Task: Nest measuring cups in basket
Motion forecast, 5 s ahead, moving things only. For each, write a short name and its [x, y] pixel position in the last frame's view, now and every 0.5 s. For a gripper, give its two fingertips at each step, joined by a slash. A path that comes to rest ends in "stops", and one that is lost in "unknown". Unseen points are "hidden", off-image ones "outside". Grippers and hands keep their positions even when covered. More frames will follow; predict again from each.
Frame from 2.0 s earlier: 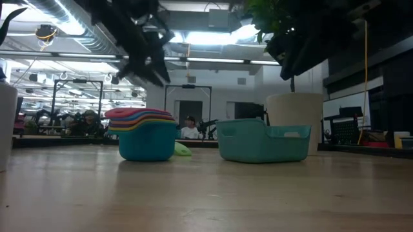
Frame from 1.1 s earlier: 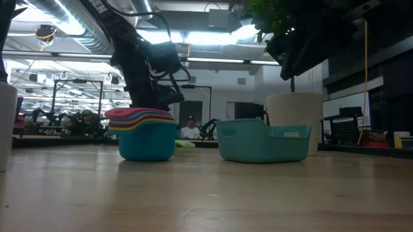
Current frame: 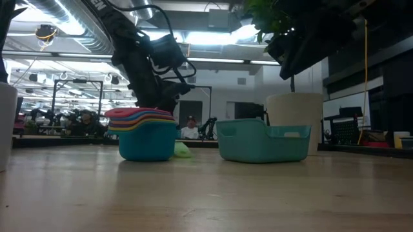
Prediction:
small green measuring cup: [171, 148] [172, 148] [172, 148] [161, 148] [163, 146] [172, 71] [148, 47] [136, 80] [129, 95] [123, 102] [117, 109]
stack of colorful measuring cups: [144, 134] [144, 134] [144, 134] [127, 134] [127, 134] [127, 134] [127, 134] [127, 134] [123, 134] [118, 134] [114, 133]
robot's left gripper: [166, 140]/[173, 137] [159, 143]/[165, 141] [159, 144]/[164, 143] [160, 148]/[161, 148] [165, 139]/[165, 139] [169, 81]/[170, 81] [138, 63]/[139, 63] [124, 95]/[125, 94] [123, 106]/[125, 105] [109, 109]/[111, 109] [104, 111]/[106, 110]
robot's right gripper: [292, 72]/[283, 77] [292, 72]/[282, 77] [290, 71]/[281, 76] [290, 71]/[281, 76] [290, 71]/[281, 76] [290, 70]/[280, 76] [287, 68]/[278, 73] [285, 66]/[276, 71] [282, 64]/[273, 69] stops

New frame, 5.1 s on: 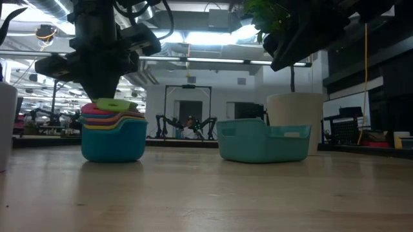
small green measuring cup: [116, 111] [114, 114] [114, 114] [114, 114] [114, 114] [114, 114] [114, 114] [114, 114] [117, 114] [120, 114] [124, 114]
stack of colorful measuring cups: [113, 133] [111, 133] [111, 133] [111, 133] [111, 133] [111, 133] [111, 133] [111, 133] [114, 133] [118, 133] [121, 133]
robot's left gripper: [103, 111]/[107, 110] [102, 108]/[113, 104] [106, 90]/[116, 85] [101, 53]/[107, 47] [79, 63]/[85, 56] [69, 91]/[75, 78] [57, 104]/[63, 91] [57, 108]/[68, 86] [57, 121]/[81, 76] [73, 137]/[100, 84] [98, 141]/[125, 86]

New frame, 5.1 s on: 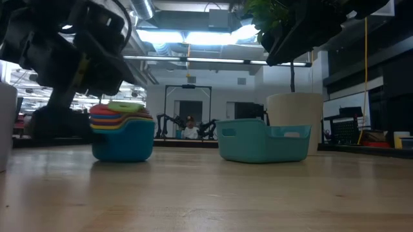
small green measuring cup: [125, 114] [126, 114] [128, 115] [129, 115] [130, 115] [132, 115] [134, 115] [136, 115] [137, 115] stops
stack of colorful measuring cups: [122, 133] [126, 133] [129, 133] [132, 133] [134, 133] [136, 133] [138, 133] [140, 133] stops
robot's left gripper: [105, 140]/[132, 85] [117, 140]/[143, 90] [117, 140]/[143, 90] [122, 139]/[148, 91] [125, 136]/[147, 95] [125, 133]/[143, 100] stops
robot's right gripper: [277, 58]/[269, 64] [277, 58]/[269, 64] [277, 58]/[269, 64] [277, 58]/[269, 64] [277, 58]/[269, 64] [277, 58]/[269, 64] [277, 58]/[269, 64] [272, 53]/[263, 57] [263, 41]/[256, 49] [202, 35]/[201, 43] [181, 92]/[182, 96]

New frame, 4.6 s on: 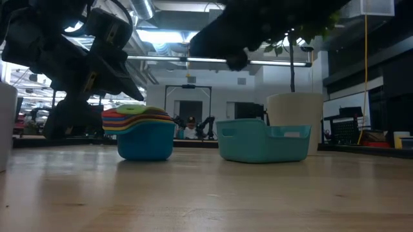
stack of colorful measuring cups: [142, 133] [143, 133] [143, 134] [143, 134] [142, 134] [139, 134] [139, 134] [139, 134] [139, 130] [135, 133] [134, 135]
teal plastic basket: [262, 142] [262, 142] [262, 142] [262, 142] [262, 142] [262, 142] [257, 135] [248, 141] stops
robot's left gripper: [126, 130]/[141, 101] [126, 130]/[141, 101] [127, 129]/[142, 100] [127, 129]/[141, 100] [127, 129]/[141, 100] [119, 132]/[135, 102] [119, 131]/[134, 101] [122, 130]/[137, 101] [128, 128]/[142, 100] [118, 135]/[133, 107] [99, 154]/[114, 129]
robot's right gripper: [191, 45]/[191, 52] [179, 101]/[180, 104] [177, 113]/[179, 115] [178, 128]/[180, 129] [173, 127]/[176, 128] [169, 128]/[172, 130] [162, 141]/[165, 143] [154, 134]/[157, 136] [144, 121]/[147, 124] [151, 130]/[154, 133] [152, 131]/[155, 133]

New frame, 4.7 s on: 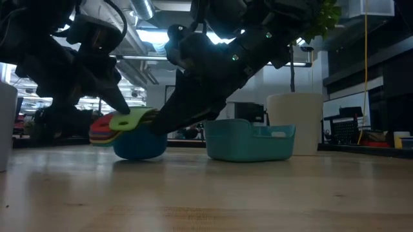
robot's left gripper: [112, 141]/[127, 114] [97, 153]/[110, 127] [105, 148]/[117, 122] [109, 143]/[121, 116] stops
robot's right gripper: [152, 131]/[155, 133] [149, 127]/[152, 130] [147, 124]/[151, 127] [153, 130]/[157, 132] [157, 122]/[160, 126] [154, 116]/[158, 122] [153, 115]/[157, 121] [150, 110]/[154, 118] [147, 100]/[157, 123] [145, 95]/[159, 125] [146, 85]/[159, 120]

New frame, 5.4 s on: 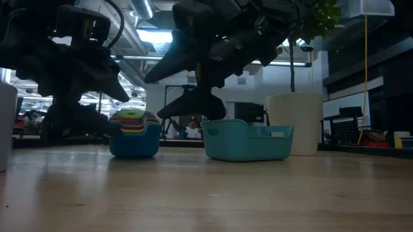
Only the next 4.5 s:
robot's left gripper: [117, 131]/[126, 102] [124, 129]/[135, 102] [124, 129]/[135, 102] [124, 130]/[135, 104] [103, 122]/[110, 95] [103, 114]/[106, 87] [103, 120]/[106, 94] [108, 135]/[112, 111] [115, 135]/[118, 109] [121, 135]/[126, 109]
robot's right gripper: [147, 81]/[159, 113] [146, 89]/[159, 115] [152, 94]/[165, 110] [166, 112]/[180, 121] [166, 112]/[180, 121] [166, 112]/[180, 121] stops

